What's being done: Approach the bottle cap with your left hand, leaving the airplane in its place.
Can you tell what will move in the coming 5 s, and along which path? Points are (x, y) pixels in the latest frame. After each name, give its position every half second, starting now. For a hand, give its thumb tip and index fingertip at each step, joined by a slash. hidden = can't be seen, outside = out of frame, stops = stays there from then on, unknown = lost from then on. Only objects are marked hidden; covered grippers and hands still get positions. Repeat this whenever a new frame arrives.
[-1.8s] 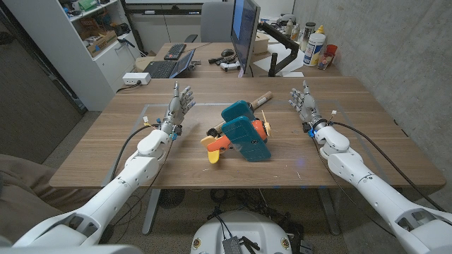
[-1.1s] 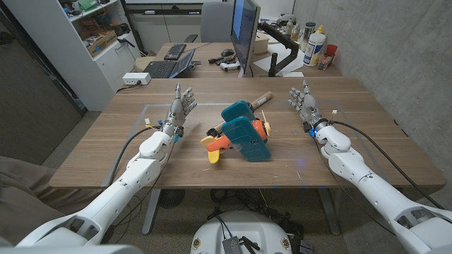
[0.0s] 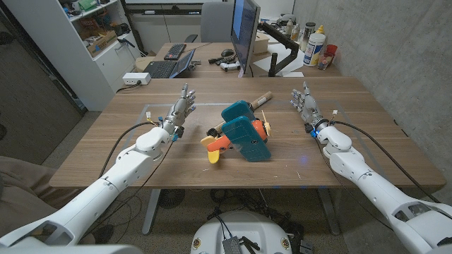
left robot hand: (186, 84)/(194, 91) (190, 84)/(197, 90) (195, 85)/(201, 90) (199, 89)/(203, 93) (200, 94)/(202, 96) (201, 97)/(201, 98) (203, 100)/(202, 101) (207, 104)/(203, 105) (211, 107)/(206, 107) (210, 112)/(205, 111) (204, 117)/(198, 115)
right robot hand: (305, 83)/(294, 90) (304, 83)/(294, 90) (304, 83)/(294, 91) (303, 84)/(294, 92) (302, 85)/(293, 92) (301, 85)/(292, 93) (299, 86)/(292, 94) (298, 86)/(291, 94) (298, 87)/(292, 94) (297, 89)/(291, 95) (295, 90)/(290, 96)

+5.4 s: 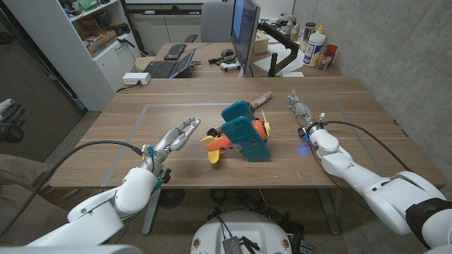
left robot hand: (199, 121)/(194, 119) (196, 121)/(190, 120) (194, 123)/(187, 122) (194, 126)/(184, 124) (193, 129)/(181, 124) (193, 134)/(178, 124) (193, 138)/(177, 127) (192, 143)/(175, 133) (188, 149)/(169, 138) (184, 152)/(164, 142) (180, 155)/(158, 146)
right robot hand: (293, 90)/(289, 97) (297, 85)/(291, 91) (300, 82)/(294, 88) (302, 80)/(295, 86) (302, 79)/(295, 84) (302, 78)/(295, 83) (303, 78)/(295, 84) (304, 79)/(297, 84) stops

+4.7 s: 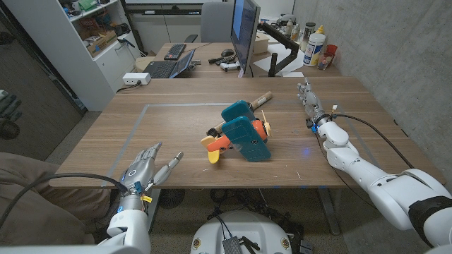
left robot hand: (182, 153)/(161, 143) (177, 157)/(155, 148) (173, 159)/(150, 150) (169, 162)/(147, 155) (163, 163)/(140, 158) (158, 165)/(135, 161) (154, 165)/(131, 162) (150, 164)/(127, 162) (146, 164)/(122, 162) (145, 160)/(122, 159) (147, 158)/(125, 157)
right robot hand: (307, 79)/(299, 84) (307, 79)/(299, 84) (307, 76)/(299, 83) (310, 74)/(303, 80) (312, 74)/(305, 79) (313, 73)/(306, 79) (314, 74)/(307, 80) stops

